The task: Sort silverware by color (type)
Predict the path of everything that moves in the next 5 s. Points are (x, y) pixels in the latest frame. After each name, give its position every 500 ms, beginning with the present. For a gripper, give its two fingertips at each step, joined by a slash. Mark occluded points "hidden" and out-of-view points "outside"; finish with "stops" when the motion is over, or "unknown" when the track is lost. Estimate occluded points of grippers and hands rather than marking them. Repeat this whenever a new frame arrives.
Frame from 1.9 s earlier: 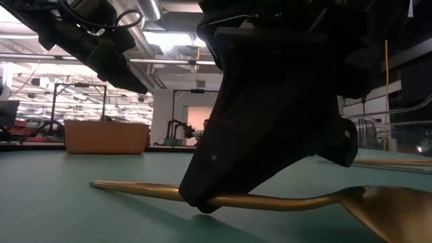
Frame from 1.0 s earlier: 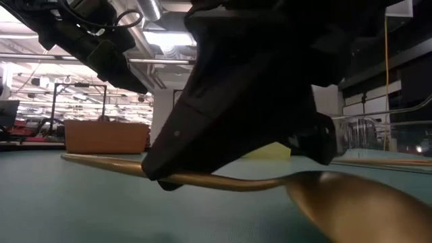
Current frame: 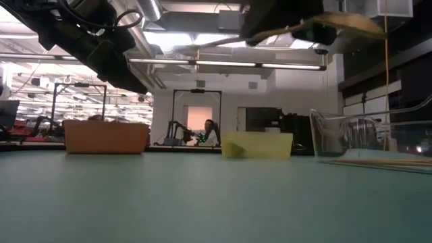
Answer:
gold spoon: (297, 28) (341, 9) (375, 21) (387, 31) (393, 51) (392, 71) (390, 74) (390, 74) (390, 74) (390, 77) (389, 84)
robot's left gripper: (146, 92)/(146, 91) (146, 92)/(146, 91) (146, 80)/(144, 78) (113, 23)/(109, 17) (93, 14)/(86, 8) (108, 49)/(103, 46) (114, 54)/(110, 52) (115, 61)/(110, 59) (115, 63)/(110, 61) (113, 54)/(108, 52) (107, 33)/(103, 30)
robot's right gripper: (243, 34)/(243, 34) (305, 11)/(305, 11) (354, 23)/(354, 23) (361, 22)/(361, 22) (377, 47)/(378, 47) (380, 70)/(380, 70) (379, 72)/(379, 72) (375, 70)/(375, 70) (375, 70)/(375, 70) (376, 73)/(376, 73) (375, 77)/(375, 77)

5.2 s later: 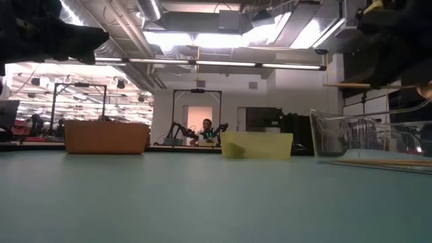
gold spoon: (389, 87) (390, 105) (393, 119) (397, 144) (398, 149) (398, 151) (396, 155) stops
robot's right gripper: (376, 83)/(376, 83) (383, 101)/(383, 101) (388, 113)/(388, 113) (402, 147)/(402, 147) (401, 148)/(401, 148) (401, 148)/(401, 148) (397, 149)/(404, 147) (400, 146)/(405, 146) (380, 122)/(381, 122) (335, 65)/(336, 65) outside

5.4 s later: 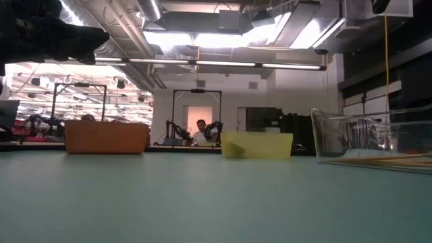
robot's left gripper: (108, 36)/(103, 33) (106, 34)/(101, 31) (102, 30)/(96, 27) (102, 30)/(96, 27) (104, 32)/(98, 29) (106, 34)/(101, 31) stops
robot's right gripper: outside outside (343, 0)/(343, 1) (338, 30)/(338, 31) (344, 41)/(344, 42) (337, 67)/(337, 67) (335, 73)/(335, 73) stops

